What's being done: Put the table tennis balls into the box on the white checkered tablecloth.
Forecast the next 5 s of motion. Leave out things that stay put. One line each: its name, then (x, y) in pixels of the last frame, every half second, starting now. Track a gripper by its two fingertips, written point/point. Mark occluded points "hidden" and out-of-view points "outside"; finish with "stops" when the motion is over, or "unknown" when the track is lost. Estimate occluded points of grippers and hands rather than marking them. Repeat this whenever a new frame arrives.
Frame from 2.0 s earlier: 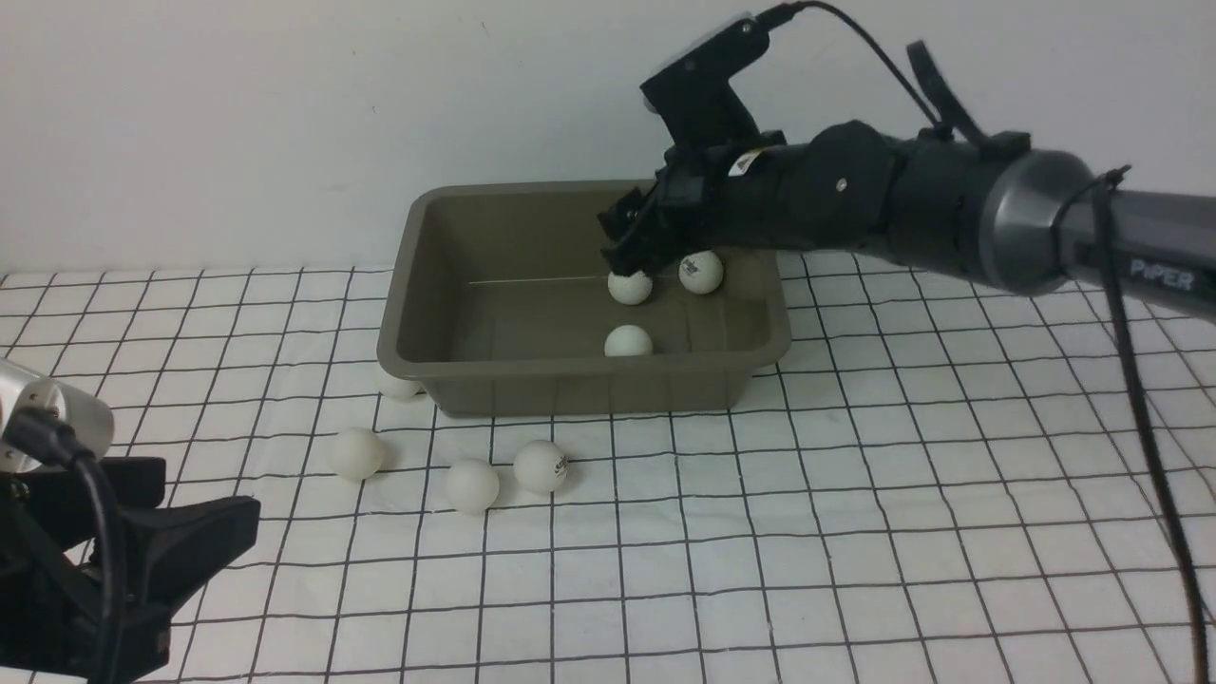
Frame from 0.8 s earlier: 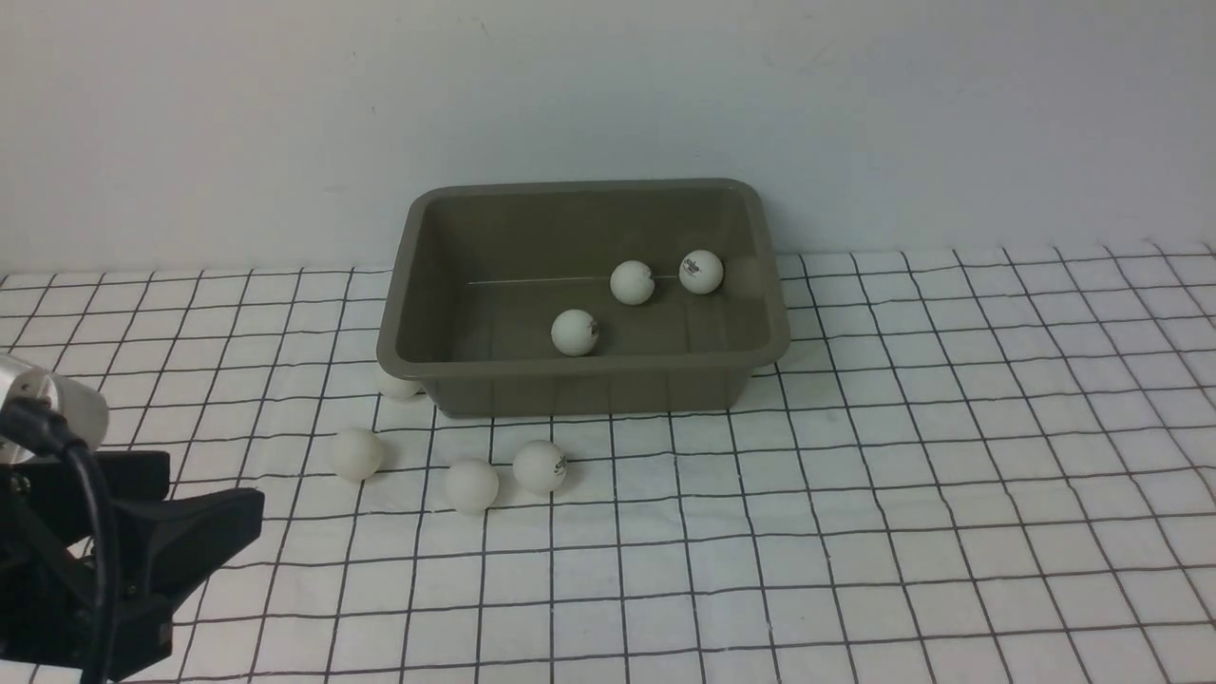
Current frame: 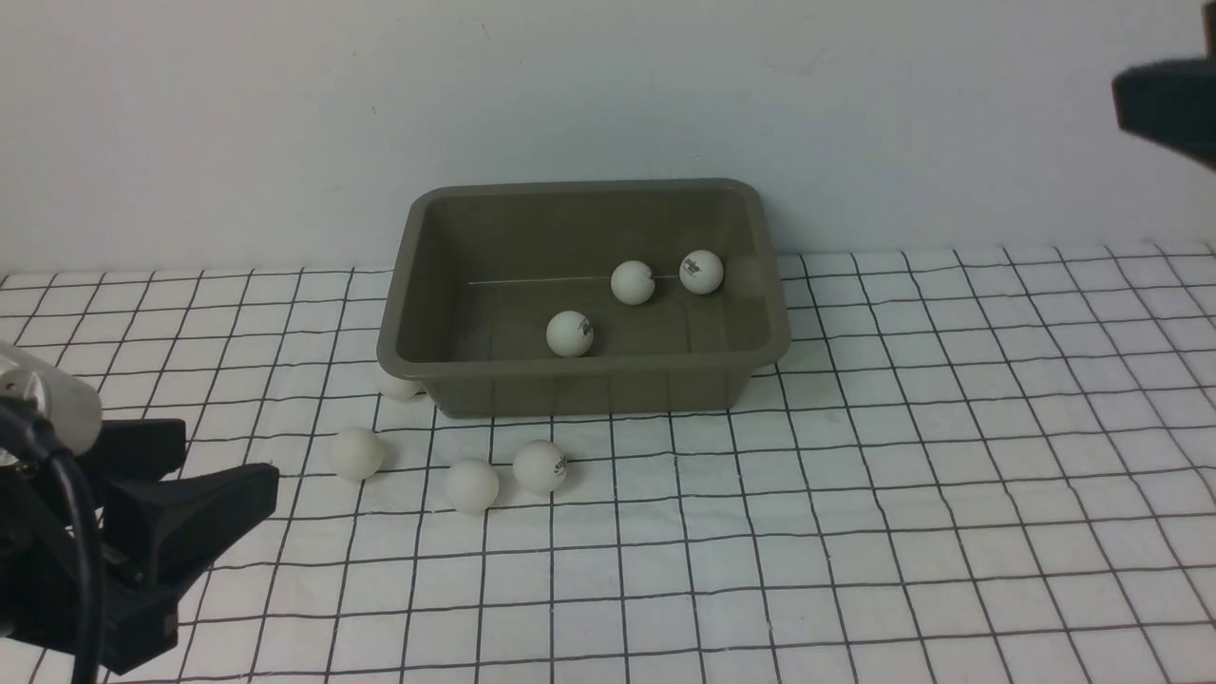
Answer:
robot's left gripper: (182, 449)/(257, 489) (183, 450)/(257, 490) (183, 444)/(258, 485) (250, 395)/(311, 437) (419, 464)/(464, 514) (500, 453)/(553, 489) (528, 444)/(580, 477) (527, 452)/(576, 485) (517, 439)/(577, 481) (521, 433)/(578, 475) (522, 446)/(574, 484)
robot's right gripper: (1136, 115)/(1207, 61) outside outside outside outside stops

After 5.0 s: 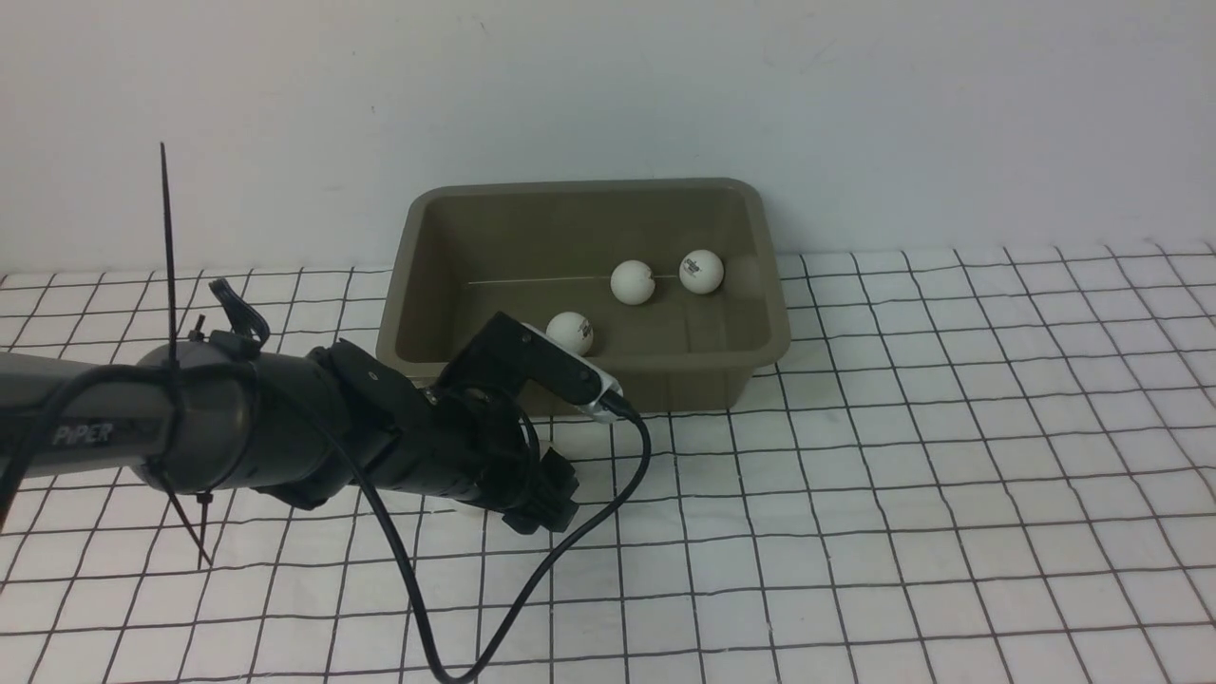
robot's left gripper: (521, 445)/(575, 485) (533, 454)/(562, 476) (573, 448)/(574, 448) (586, 417)/(590, 420) (548, 418)/(607, 462) (532, 449)/(582, 483) (532, 411)/(584, 449) (542, 433)/(592, 470) (537, 438)/(587, 474) (542, 442)/(576, 467) (556, 456)/(590, 481)

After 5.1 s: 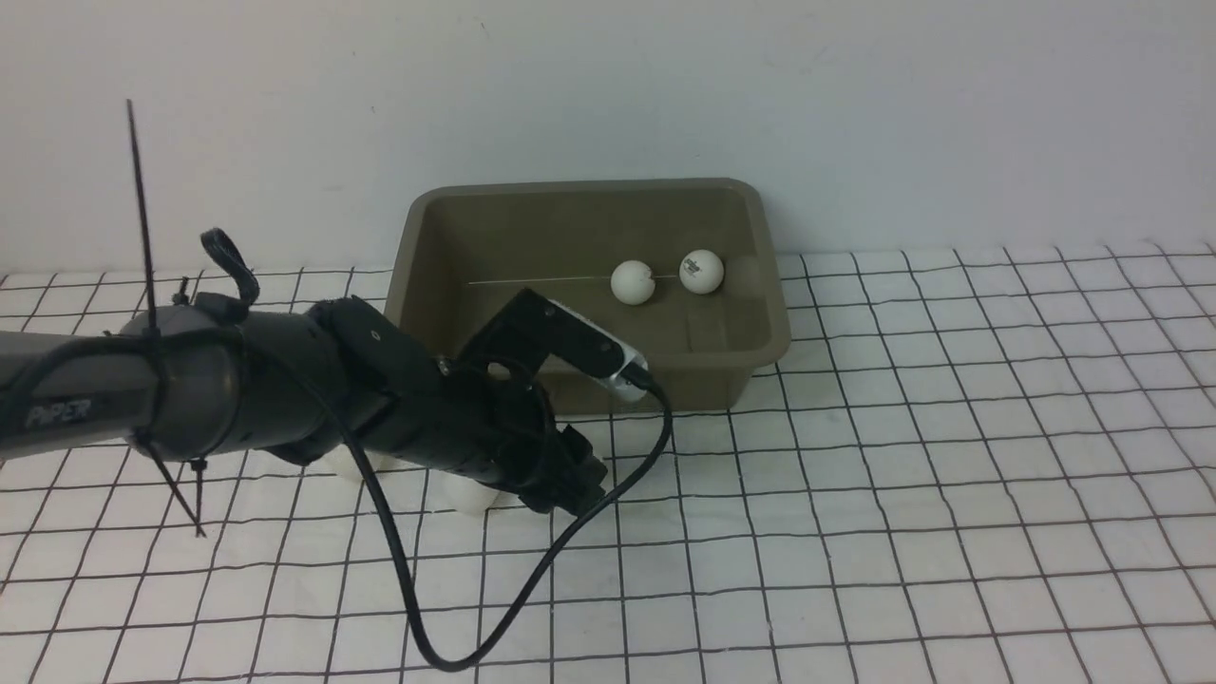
white table tennis ball: hidden (559, 338) (572, 331) (591, 361) (599, 352) (608, 342) (604, 346) (599, 352) stops
robot's left gripper: (564, 456)/(597, 482) (557, 335)/(592, 367) (566, 252)/(598, 288) (548, 71)/(609, 112) (279, 37)/(352, 58) (492, 307)/(531, 341) (380, 456)/(419, 469) (382, 524)/(424, 541) (442, 448)/(502, 474) (458, 468)/(520, 493) (456, 485)/(517, 509)

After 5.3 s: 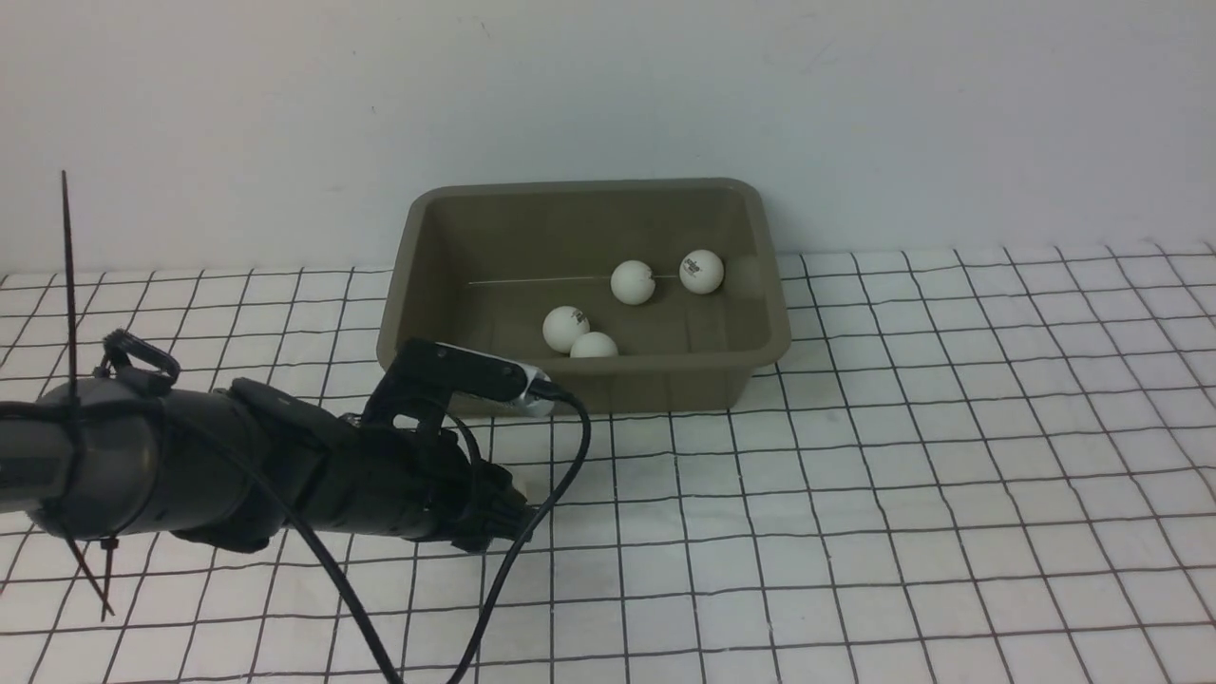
white table tennis ball: hidden (541, 270) (492, 260) (538, 369) (549, 372) (540, 372) stops
robot's left gripper: (477, 490)/(516, 504) (551, 379)/(588, 402) (475, 243)/(511, 266) (400, 107)/(463, 139) (181, 216)/(250, 245) (500, 296)/(548, 329) (320, 458)/(360, 480) (239, 414)/(300, 448) (293, 428)/(349, 456) (307, 400)/(357, 424) (329, 444)/(375, 462)

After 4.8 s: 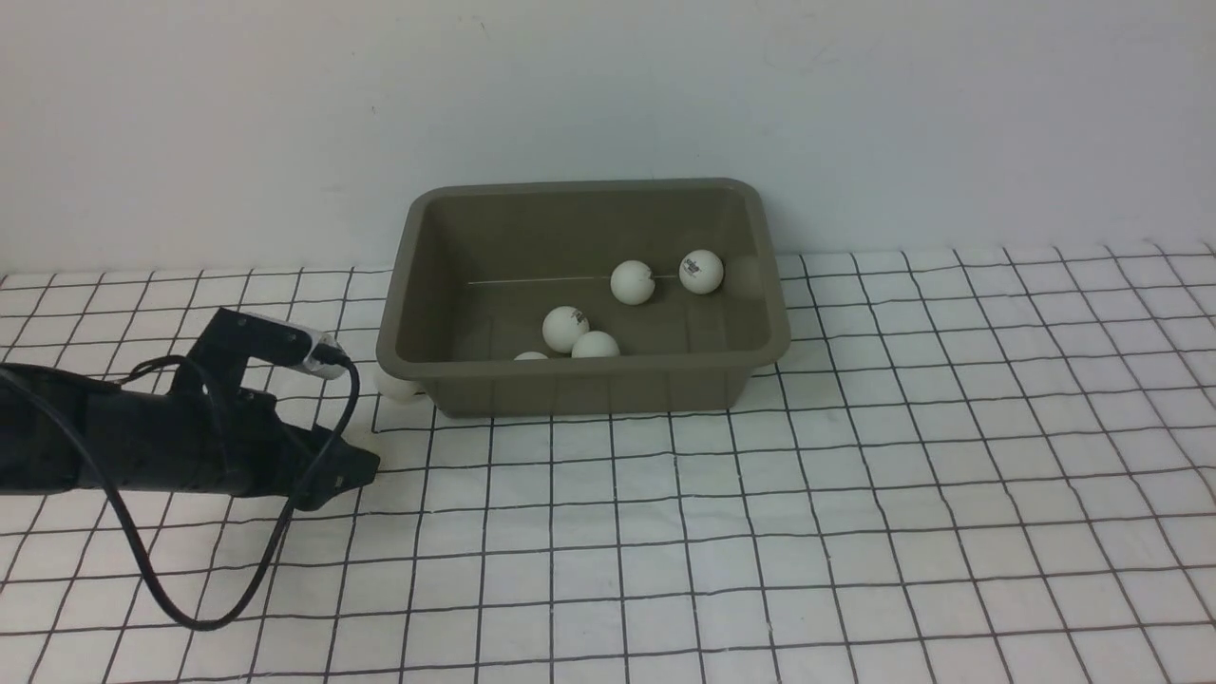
white table tennis ball: (355, 454) (352, 441) (369, 272) (504, 300) (493, 291) (482, 283) stops
white table tennis ball: (401, 378) (401, 378) (401, 378) (401, 378) (401, 378) (401, 378) (394, 370) (376, 351) (358, 331) (374, 320) (441, 323)
robot's left gripper: (321, 444)/(369, 464) (337, 439)/(368, 453) (354, 261)/(386, 278) (470, 229)/(500, 256) (243, 216)/(279, 239) (277, 306)/(298, 340) (354, 341)/(376, 379) (373, 348)/(396, 385) (383, 352)/(398, 373) (308, 257)/(328, 277) (458, 260)/(479, 294)

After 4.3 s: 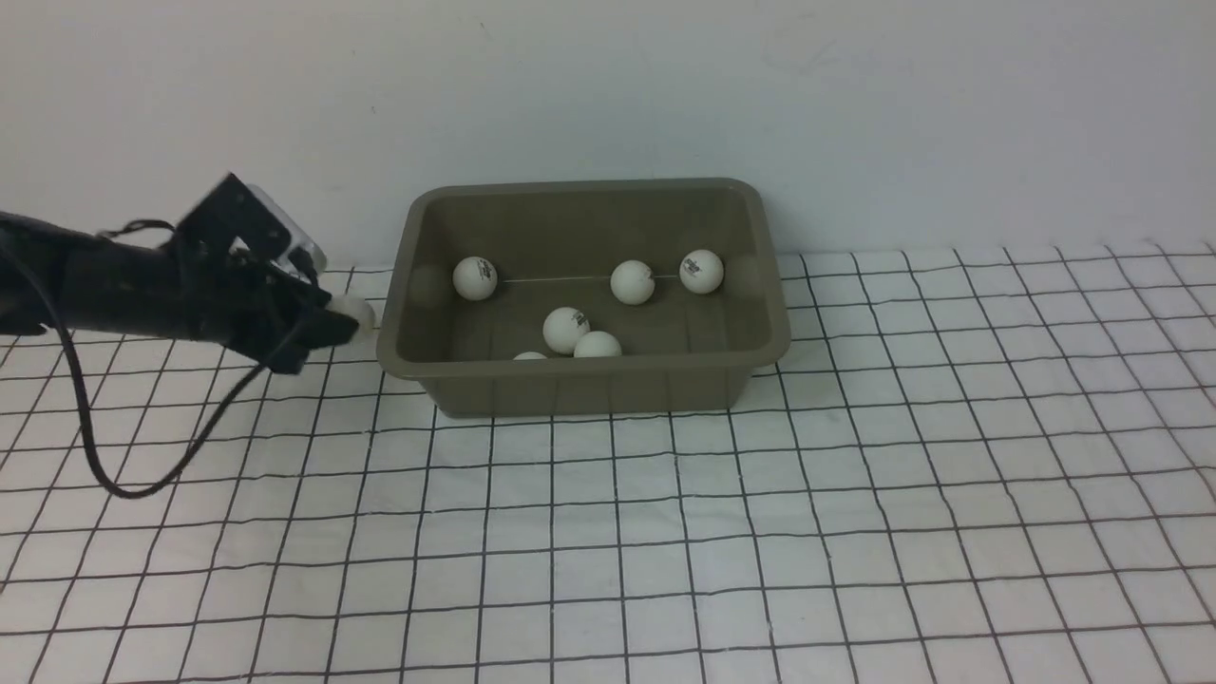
white table tennis ball: (348, 319) (414, 322) (481, 325) (480, 333) stops
robot's left gripper: (342, 319)/(360, 340) (444, 243)/(460, 269) (364, 134)/(411, 177) (297, 19)/(347, 65) (305, 29)/(354, 74) (311, 23)/(361, 65) (325, 16)/(376, 55) (339, 25)/(388, 63) (344, 22)/(393, 58) stops

